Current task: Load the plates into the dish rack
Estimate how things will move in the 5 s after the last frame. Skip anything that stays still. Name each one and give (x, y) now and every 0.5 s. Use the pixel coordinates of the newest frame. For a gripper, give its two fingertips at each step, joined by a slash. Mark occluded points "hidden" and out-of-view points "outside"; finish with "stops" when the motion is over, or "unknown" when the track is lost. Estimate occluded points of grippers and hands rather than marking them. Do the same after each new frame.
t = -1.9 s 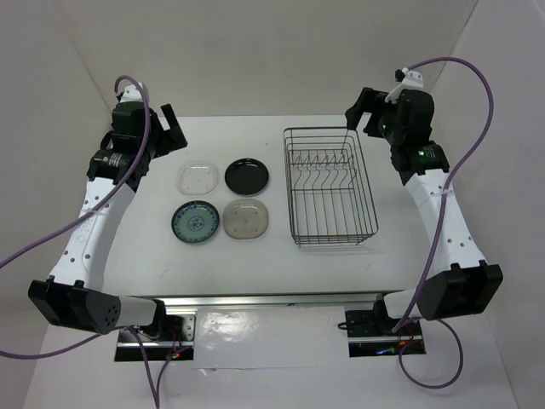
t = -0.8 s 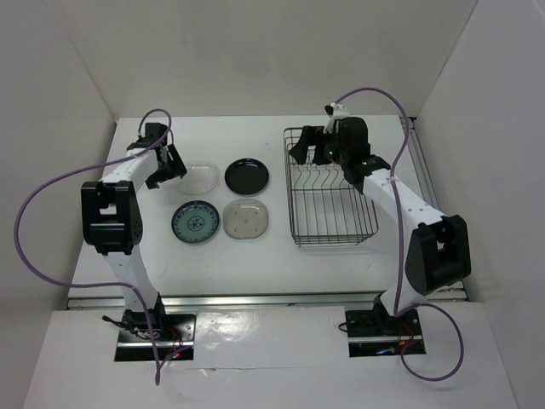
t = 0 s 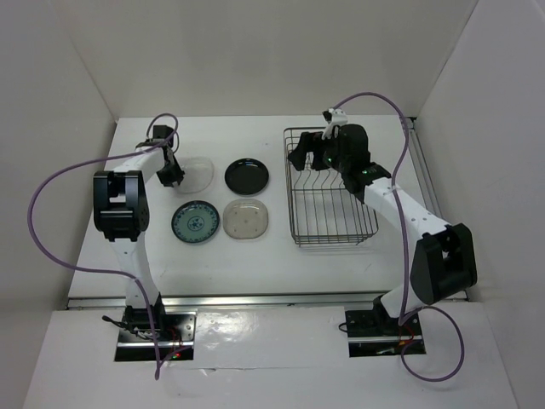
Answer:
clear glass plate: (193, 175) (193, 170) (205, 131) (237, 148) (244, 148) (296, 135) (310, 144) (305, 161) (303, 165) hidden (303, 167)
robot's left gripper: (173, 186)/(177, 184) (173, 175)/(173, 175) (177, 131)/(177, 131) (214, 145)/(214, 145) (213, 146)/(213, 146) (184, 145)/(211, 140) (182, 149)/(209, 142) (182, 149)/(209, 142) (183, 149)/(210, 142) (184, 149)/(211, 143) (202, 163)/(226, 157)
robot's right gripper: (289, 156)/(312, 152) (285, 156)/(308, 152) (267, 150)/(282, 144) (250, 145)/(263, 138) (253, 146)/(254, 145) (308, 131)/(310, 131) (337, 143)/(339, 144) (324, 150)/(326, 151) (319, 155)/(321, 155) (303, 155)/(325, 157) (300, 145)/(327, 148)

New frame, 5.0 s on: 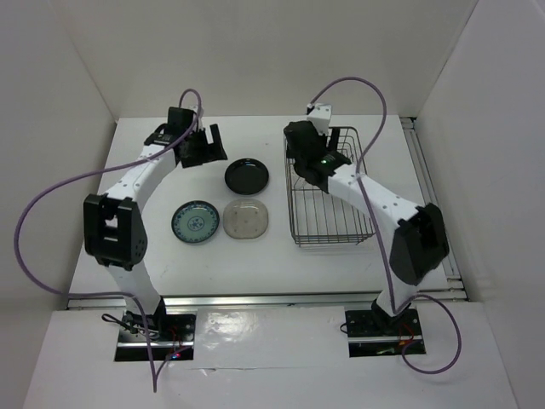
black round plate: (247, 176) (247, 176) (247, 176) (252, 176) (252, 177) (244, 166) (248, 145) (255, 152) (290, 136) (319, 124) (320, 135)
robot's left gripper: (203, 163)/(226, 157) (214, 182)/(234, 176) (217, 182)/(234, 177) (229, 180)/(234, 179) (230, 178)/(233, 178) (222, 159)/(223, 159) (223, 137)/(224, 137) (233, 145)/(234, 145) (222, 140)/(239, 144) (195, 135)/(221, 131) (189, 141)/(216, 136)
robot's right gripper: (300, 145)/(327, 148) (294, 152)/(322, 152) (291, 159)/(318, 159) (293, 163)/(320, 162) (294, 161)/(321, 160) (287, 158)/(310, 155) (273, 160)/(290, 150) (269, 162)/(281, 151) (279, 146)/(279, 146) (363, 122)/(364, 123) (348, 140)/(349, 140)

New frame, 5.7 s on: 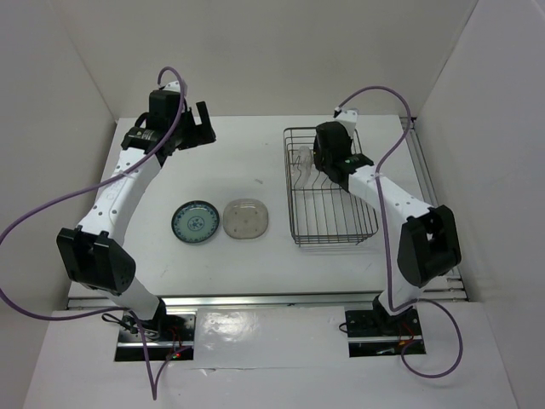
black round plate: (322, 152) (316, 163) (312, 166) stops
blue patterned plate: (195, 222) (195, 222) (195, 222) (195, 222) (195, 222) (195, 222) (195, 221) (199, 215) (205, 208) (219, 197) (236, 192)
robot's left gripper: (186, 140)/(214, 134) (186, 140)/(214, 134) (183, 141)/(211, 135) (172, 198)/(198, 188) (172, 259)/(192, 240) (176, 251)/(193, 232) (177, 245)/(189, 231) (180, 231)/(183, 227) (171, 215)/(172, 214) (189, 195)/(190, 194) (211, 192)/(212, 192)
robot's right gripper: (335, 152)/(336, 152) (326, 158)/(329, 158) (321, 156)/(336, 159) (339, 138)/(363, 144) (306, 159)/(331, 157) (298, 161)/(322, 157) (299, 161)/(323, 157) (303, 158)/(327, 153) (302, 155)/(326, 151) (270, 167)/(287, 157) (252, 183)/(264, 171)

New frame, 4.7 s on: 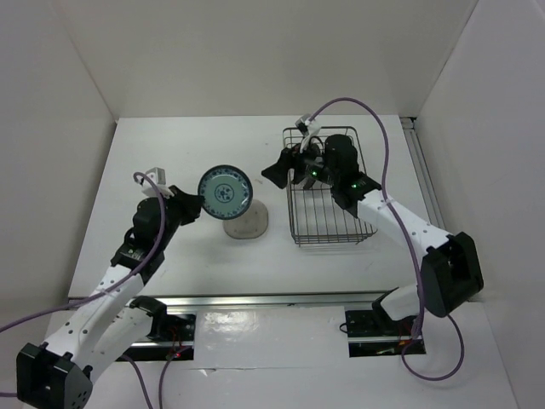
blue patterned plate: (225, 193) (240, 188) (277, 152) (349, 118) (340, 133) (330, 147) (322, 161) (321, 166) stops
smoky beige glass plate: (245, 219) (245, 219) (245, 219) (245, 219) (245, 219) (245, 219) (245, 219) (245, 219) (245, 219) (246, 216) (237, 201)
robot's left gripper: (200, 196)/(201, 196) (213, 190)/(214, 190) (205, 190)/(219, 187) (201, 197)/(221, 189) (205, 201)/(227, 192) (202, 200)/(225, 190) (200, 202)/(223, 192) (200, 203)/(223, 192) (207, 220)/(229, 211) (220, 216)/(231, 212) (220, 209)/(220, 209)
robot's right gripper: (262, 171)/(277, 161) (251, 185)/(257, 178) (263, 171)/(264, 171) (367, 120)/(368, 120) (350, 139)/(351, 139) (343, 150)/(345, 150) (333, 158)/(337, 158) (332, 157)/(344, 158) (340, 135)/(367, 140) (343, 130)/(371, 136) (321, 137)/(350, 138)

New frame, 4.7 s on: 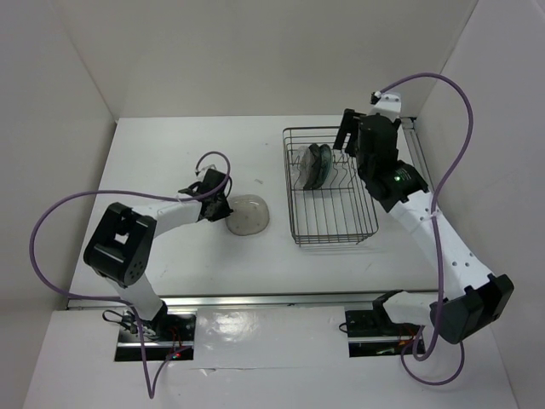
smoky beige glass plate: (247, 215) (230, 192) (251, 200) (258, 190) (278, 167) (345, 133) (348, 149) (345, 152) (340, 164) stops
robot's left gripper: (225, 214)/(225, 214) (208, 192)/(208, 192) (228, 194)/(228, 194) (230, 187)/(230, 187) (218, 195)/(242, 192) (220, 198)/(244, 193) (224, 207)/(247, 202) (225, 207)/(248, 201) (223, 208)/(246, 202) (219, 192)/(244, 185) (170, 169)/(201, 161)
robot's right gripper: (343, 130)/(371, 135) (294, 154)/(318, 146) (270, 171)/(284, 157) (263, 184)/(268, 180) (288, 164)/(289, 164) (366, 126)/(368, 126) (364, 145)/(366, 145) (361, 148)/(363, 148) (349, 150)/(369, 151) (364, 121)/(396, 129) (400, 139)/(436, 153)

